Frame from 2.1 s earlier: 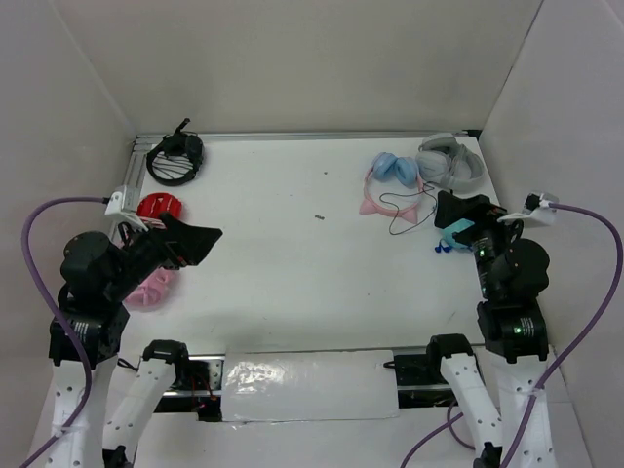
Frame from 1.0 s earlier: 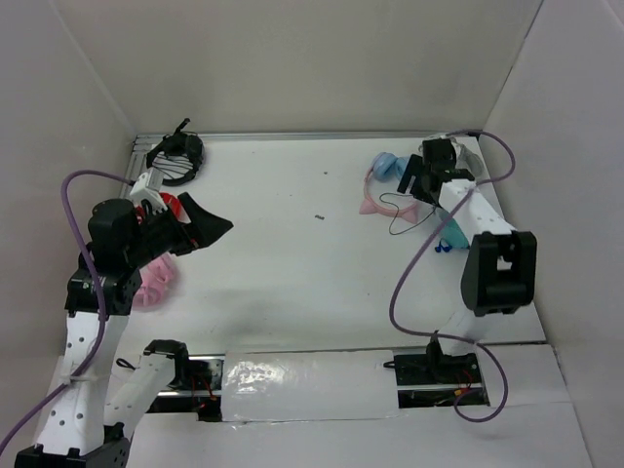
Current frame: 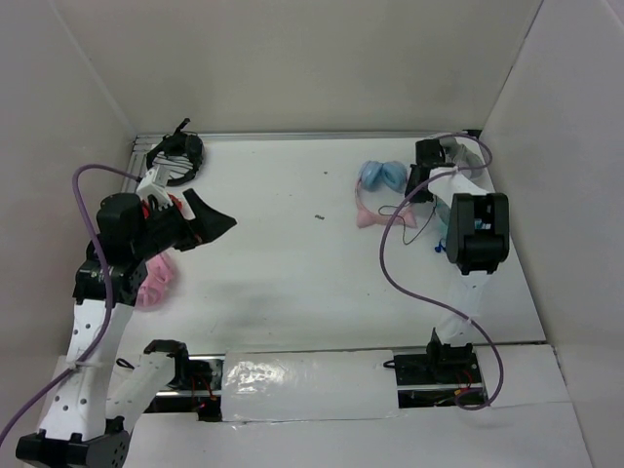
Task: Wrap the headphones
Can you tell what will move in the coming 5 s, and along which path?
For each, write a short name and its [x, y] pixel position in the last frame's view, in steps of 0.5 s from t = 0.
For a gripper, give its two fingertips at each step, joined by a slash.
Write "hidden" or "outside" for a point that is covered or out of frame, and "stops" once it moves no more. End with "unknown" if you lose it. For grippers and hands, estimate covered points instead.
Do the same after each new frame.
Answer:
pink and blue cat-ear headphones: [385, 192] [355, 182] [332, 205] [324, 205] [312, 206] [300, 208] [293, 199] [296, 158] [299, 129] [300, 124] [300, 123]
robot's left gripper: [211, 227]/[235, 219] [250, 233]/[270, 227] [280, 229]/[302, 224] [283, 229]/[306, 223] [292, 229]/[304, 226] [287, 228]/[298, 226] [273, 198]/[285, 198] [268, 160]/[279, 164] [256, 140]/[265, 149] [255, 135]/[261, 146] [247, 141]/[253, 154]
robot's right gripper: [413, 199]/[413, 199] [387, 186]/[390, 187] [369, 218]/[372, 220] [359, 220]/[362, 221] [351, 226]/[354, 228] [337, 224]/[357, 240] [336, 238]/[370, 235] [323, 269]/[351, 250] [320, 251]/[348, 231] [328, 250]/[353, 230] [334, 255]/[360, 236]

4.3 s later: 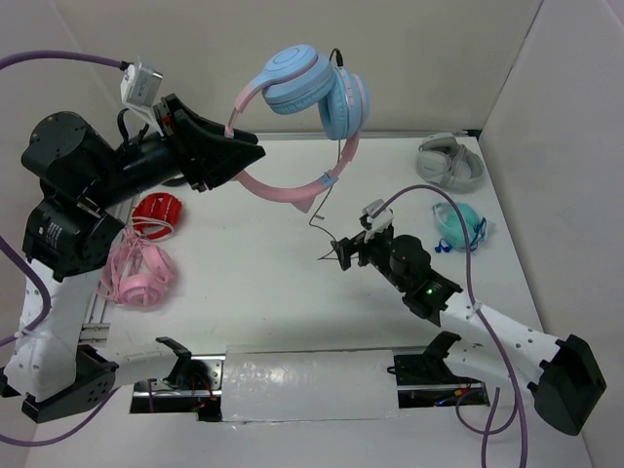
pink and blue cat-ear headphones: [300, 124] [300, 123] [300, 122] [301, 121] [302, 118] [304, 115] [300, 125] [297, 142] [314, 201] [343, 251] [359, 278]
robot's left gripper: [255, 136]/[262, 147] [247, 133]/[253, 146] [253, 142]/[259, 154] [257, 131]/[266, 141] [258, 124]/[265, 135] [257, 125]/[265, 136] [254, 113]/[266, 118] [273, 145]/[287, 147] [293, 196]/[303, 202] [325, 238]/[330, 248] [339, 260]/[341, 272]
robot's right gripper: [331, 240]/[360, 222] [332, 256]/[357, 236] [332, 262]/[356, 242] [329, 272]/[353, 250] [316, 252]/[341, 230] [297, 232]/[316, 211] [315, 251]/[315, 251] [347, 244]/[347, 244] [350, 216]/[350, 216] [353, 191]/[353, 191] [352, 191]/[354, 188]

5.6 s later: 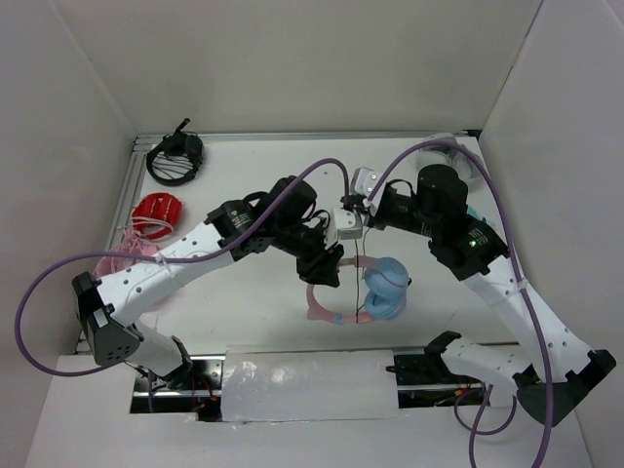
pink and blue cat-ear headphones: [359, 291] [357, 283] [370, 269] [375, 255] [366, 228] [337, 199] [306, 170] [296, 166] [307, 187] [337, 224] [348, 260]
robot's left gripper: [339, 272]/[340, 285] [337, 265]/[340, 278] [346, 239]/[345, 257] [339, 232]/[337, 253] [329, 211]/[331, 231] [296, 180]/[301, 192] [270, 165]/[272, 169] [267, 148]/[274, 149] [282, 177]/[292, 178] [324, 211]/[333, 217] [333, 247]/[340, 253]
robot's right gripper: [339, 199]/[339, 199] [326, 197]/[326, 197] [330, 211]/[330, 205] [321, 236]/[319, 229] [323, 249]/[323, 249] [393, 209]/[393, 209] [390, 218]/[390, 218] [376, 238]/[376, 238] [365, 216]/[365, 216] [363, 204]/[364, 203] [369, 172]/[369, 172]

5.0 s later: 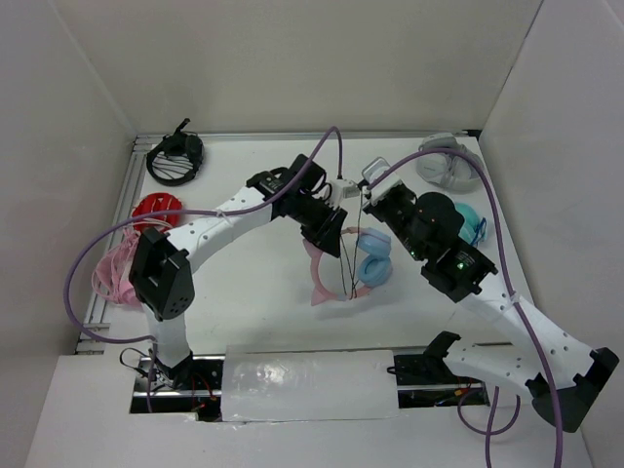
pink and blue cat-ear headphones: [349, 263] [361, 281] [371, 296] [364, 284] [344, 255] [338, 245] [341, 230] [331, 193] [327, 200] [333, 203] [344, 211]
robot's left gripper: [334, 248]/[340, 255] [345, 268]/[348, 277] [349, 275]/[351, 285] [347, 263]/[348, 276] [313, 231]/[320, 240] [305, 219]/[307, 226] [308, 205]/[310, 213] [292, 178]/[299, 185] [291, 185]/[300, 189] [302, 185]/[310, 191] [314, 190]/[319, 199]
robot's right gripper: [368, 172]/[368, 172] [372, 170]/[372, 170] [336, 188]/[336, 188] [337, 227]/[337, 227] [344, 243]/[344, 243] [338, 236]/[338, 235] [318, 229]/[319, 228] [334, 226]/[334, 226] [341, 251]/[353, 242] [344, 254]/[358, 237] [341, 242]/[354, 225]

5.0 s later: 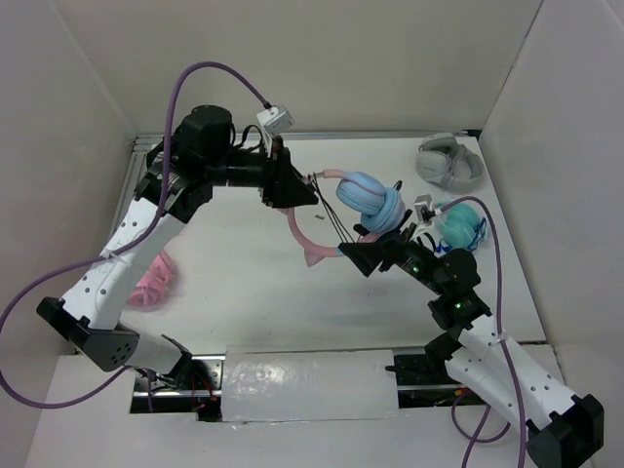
pink and blue cat-ear headphones: [344, 212] [356, 210] [354, 202] [348, 202] [354, 195] [361, 190] [382, 180] [422, 194] [431, 221] [423, 220] [401, 186]
robot's left gripper: [314, 190]/[319, 199] [328, 187]/[329, 197] [327, 178]/[329, 189] [330, 180]/[338, 200] [324, 179]/[335, 194] [318, 180]/[333, 188] [296, 184]/[313, 192] [275, 214]/[293, 221] [279, 235]/[297, 241] [285, 238]/[303, 241] [283, 238]/[302, 239]
robot's right gripper: [341, 242]/[354, 225] [345, 243]/[351, 229] [344, 234]/[348, 226] [343, 228]/[346, 224] [355, 211]/[358, 211] [360, 205]/[362, 208] [382, 191]/[384, 195] [417, 207]/[418, 212] [424, 236]/[426, 244] [419, 237]/[422, 246] [399, 195]/[403, 203]

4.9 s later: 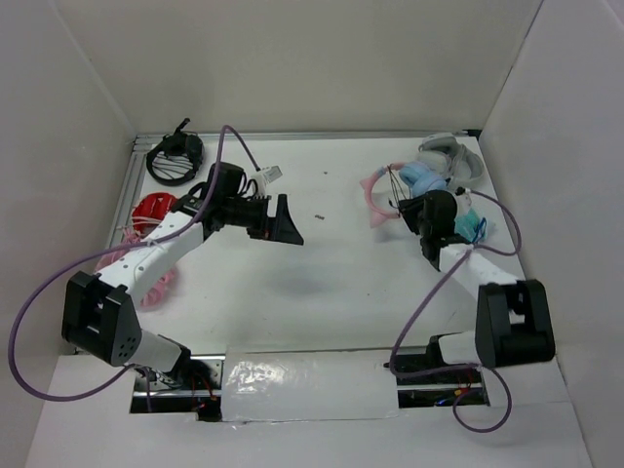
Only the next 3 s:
pink and blue cat-ear headphones: [405, 192] [382, 157] [372, 154] stops
robot's left gripper: [284, 239]/[303, 240] [274, 232]/[294, 232] [268, 227]/[288, 226] [266, 228]/[286, 227] [263, 226]/[284, 225] [238, 227]/[263, 224] [207, 246]/[236, 236]
robot's right gripper: [402, 201]/[406, 208] [383, 163]/[388, 170] [376, 160]/[380, 168] [369, 158]/[373, 169] [369, 153]/[381, 178] [396, 154]/[414, 179] [410, 201]/[435, 209]

